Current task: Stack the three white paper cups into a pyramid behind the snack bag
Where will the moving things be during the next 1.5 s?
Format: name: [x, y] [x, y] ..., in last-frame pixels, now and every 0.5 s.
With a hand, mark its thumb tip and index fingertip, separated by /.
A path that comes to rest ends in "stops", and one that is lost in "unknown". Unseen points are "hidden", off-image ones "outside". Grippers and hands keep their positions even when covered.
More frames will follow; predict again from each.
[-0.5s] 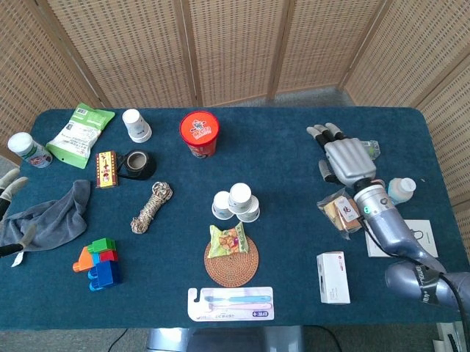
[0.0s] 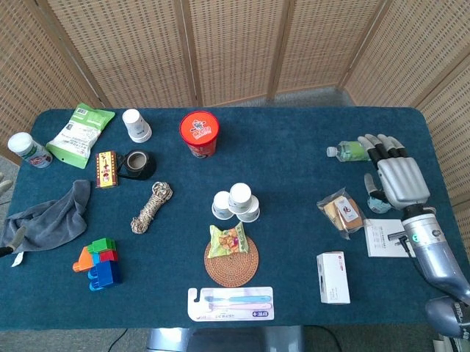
left robot hand: [24, 227]/[11, 182] [24, 242]/[10, 196] [24, 250]/[11, 204] [26, 250]/[13, 204]
right robot hand: [367, 175]/[360, 138] [397, 202]/[395, 163] [418, 220]/[420, 181] [422, 223]/[425, 184]

